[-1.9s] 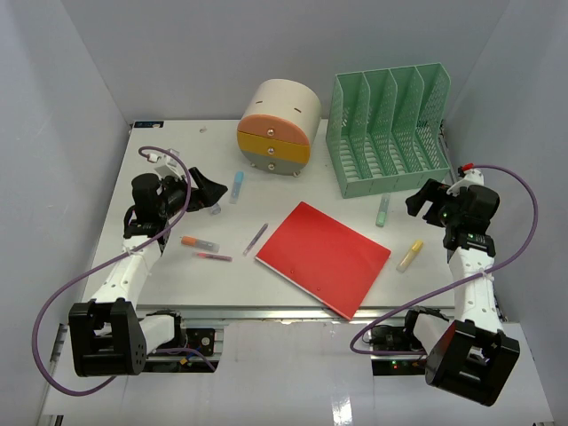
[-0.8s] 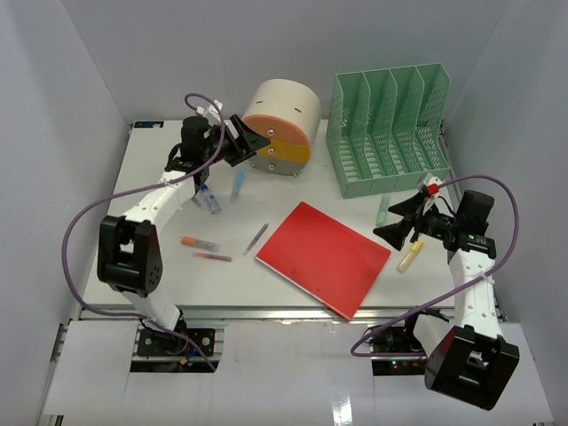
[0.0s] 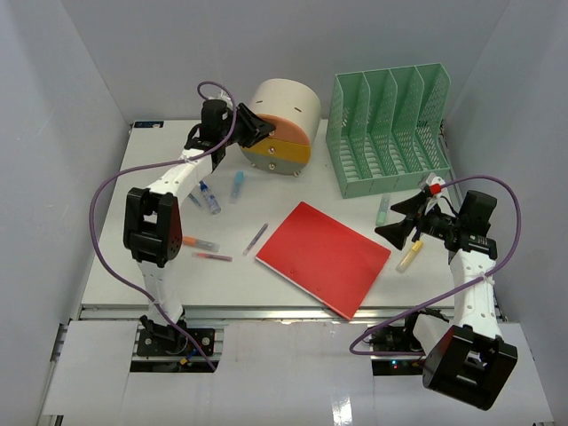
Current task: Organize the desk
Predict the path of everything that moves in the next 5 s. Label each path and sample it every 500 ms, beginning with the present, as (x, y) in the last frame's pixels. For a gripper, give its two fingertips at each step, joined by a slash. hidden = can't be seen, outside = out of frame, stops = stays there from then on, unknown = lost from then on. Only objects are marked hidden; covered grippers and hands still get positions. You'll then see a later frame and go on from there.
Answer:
orange drawer: (274, 127) (273, 132) (270, 141) stops
green highlighter: (382, 210) (382, 210) (382, 210) hidden hidden hidden hidden (382, 210) (382, 208) (368, 197) (312, 156)
robot's left gripper: (269, 133)/(274, 127) (270, 133)/(273, 129) (263, 156)/(267, 152) (259, 160)/(273, 149) (248, 168)/(266, 159) (205, 186)/(231, 186) (194, 203)/(222, 203) (192, 203)/(221, 203) (193, 203)/(221, 203) (197, 204)/(224, 205) (198, 206)/(226, 206)
robot's right gripper: (375, 227)/(390, 207) (376, 227)/(391, 207) (377, 227)/(391, 207) (377, 228)/(392, 209) (380, 224)/(397, 210) (375, 215)/(401, 212) (376, 212)/(398, 213) (381, 215)/(395, 217) (385, 214)/(390, 215) (372, 206)/(377, 203) (305, 136)/(307, 128)

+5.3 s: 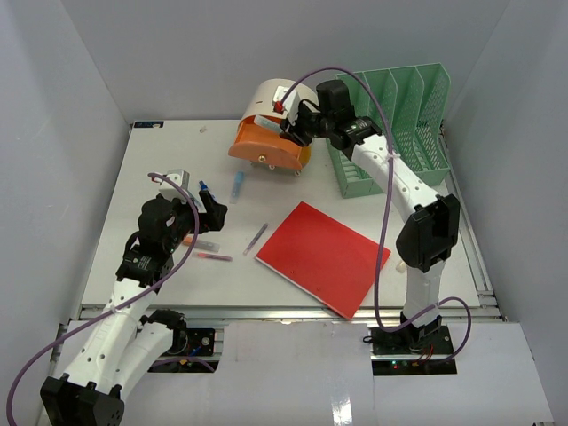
green highlighter: (272, 127) (276, 142) (278, 146) stops
blue highlighter: (237, 187) (237, 187) (237, 187) (237, 187) (237, 187) (237, 187) (237, 187) (234, 188) (229, 186) (222, 180) (233, 140)
robot's left gripper: (198, 207)/(225, 206) (199, 207)/(227, 207) (217, 215)/(238, 214) (218, 199)/(234, 195) (226, 188)/(242, 186) (227, 191)/(241, 189) (229, 191)/(240, 190) (228, 194)/(234, 193) (227, 197)/(233, 195) (220, 199)/(227, 197) (232, 142)/(238, 140)
robot's right gripper: (281, 134)/(284, 128) (278, 141)/(286, 124) (329, 150)/(336, 133) (362, 220)/(364, 206) (371, 217)/(373, 204) (375, 216)/(378, 204) stops

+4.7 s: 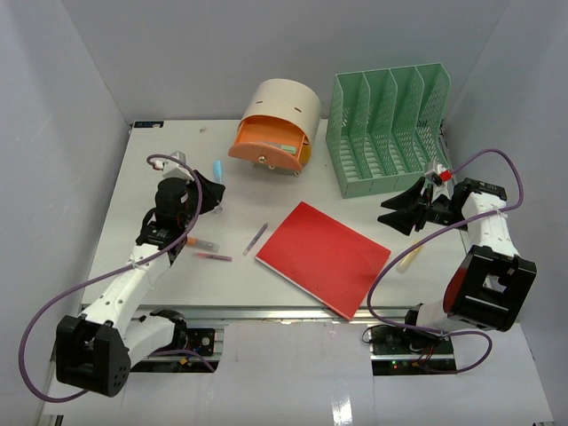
blue highlighter: (218, 177) (246, 108) (259, 113) (268, 118) (274, 135) (276, 142) stops
orange highlighter: (200, 244) (200, 244) (200, 244) (200, 244) (200, 244) (200, 244) (200, 244) (200, 244) (201, 241) (204, 232) (203, 219)
robot's left gripper: (217, 189)/(223, 186) (239, 121)/(246, 122) (249, 116)/(255, 122) (259, 117)/(263, 124) (264, 118)/(273, 132) (243, 92)/(268, 109) (194, 184)/(215, 170) (193, 247)/(209, 224) (192, 250)/(200, 236) (196, 242)/(202, 232) (202, 222)/(205, 217)

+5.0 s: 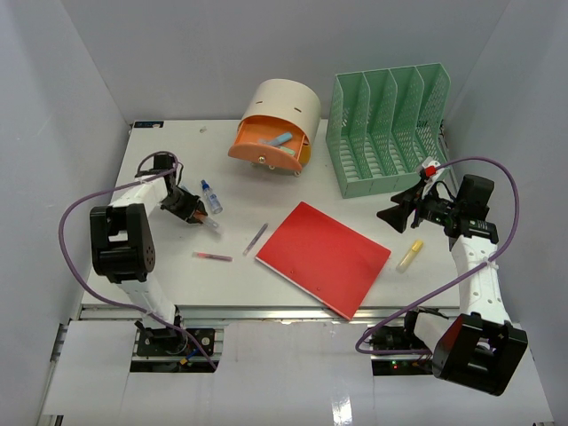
orange highlighter: (203, 219) (249, 145) (265, 125) (270, 136) (264, 135) stops
yellow highlighter: (410, 256) (410, 256) (410, 256) (410, 256) (410, 256) (410, 256) (410, 256) (413, 256) (394, 215) (310, 144) (276, 133)
robot's left gripper: (202, 220)/(205, 215) (235, 142)/(238, 135) (257, 125)/(259, 118) (257, 128)/(263, 105) (224, 128)/(245, 115) (191, 184)/(219, 186) (184, 189)/(213, 190) (182, 189)/(211, 189) (181, 191)/(210, 190) (203, 209)/(226, 205) (206, 218)/(226, 212)
robot's right gripper: (377, 212)/(391, 198) (377, 213)/(390, 199) (377, 213)/(390, 199) (377, 214)/(390, 199) (399, 214)/(423, 204) (405, 242)/(429, 243) (402, 250)/(423, 258) (412, 250)/(419, 252) (398, 220)/(405, 221) (298, 141)/(300, 133) (258, 130)/(260, 122)

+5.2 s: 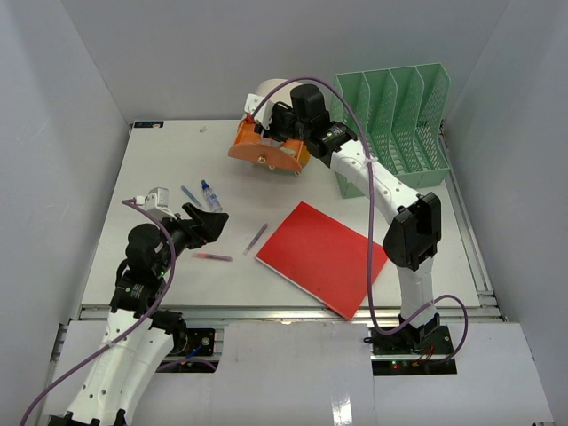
orange drawer: (268, 146) (268, 146) (268, 146) (269, 143) (272, 136) (273, 131) (274, 127) stops
robot's left gripper: (206, 219)/(226, 214) (206, 221)/(227, 216) (204, 223)/(225, 218) (202, 225)/(223, 220) (202, 226)/(223, 220) (204, 226)/(224, 219) (214, 226)/(233, 219) (242, 207)/(257, 198) (258, 174)/(270, 162) (268, 157)/(275, 146) (269, 152)/(273, 145)
robot's right gripper: (259, 127)/(262, 118) (259, 134)/(264, 116) (242, 178)/(242, 177) (254, 179)/(254, 179) (260, 153)/(260, 152) (273, 142)/(274, 139) (272, 149)/(273, 145) (318, 189)/(320, 164) (360, 222)/(364, 205) (365, 222)/(371, 206) (367, 221)/(373, 205)

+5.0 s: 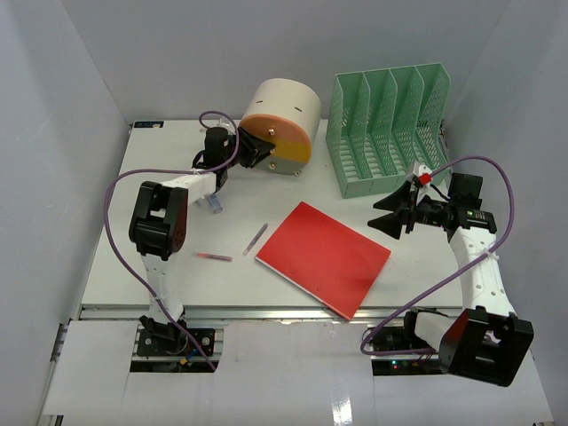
yellow drawer: (275, 146) (274, 150) (271, 156) stops
purple pen: (256, 239) (256, 239) (256, 239) (256, 239) (256, 239) (256, 239) (256, 239) (256, 237) (254, 217) (263, 174) (275, 145)
robot's left gripper: (269, 152)/(273, 145) (271, 153)/(274, 148) (267, 170)/(269, 166) (261, 176)/(273, 163) (218, 189)/(239, 185) (186, 224)/(208, 219) (187, 239)/(207, 228) (200, 257)/(214, 237) (206, 272)/(216, 250) (210, 278)/(221, 255) (211, 277)/(221, 255)
robot's right gripper: (367, 221)/(373, 205) (367, 221)/(373, 205) (367, 222)/(373, 207) (349, 247)/(350, 224) (291, 253)/(279, 236) (252, 240)/(243, 229) (257, 243)/(251, 235) (256, 240)/(254, 238) (255, 230)/(254, 228) (269, 157)/(269, 154) (273, 148)/(274, 145)

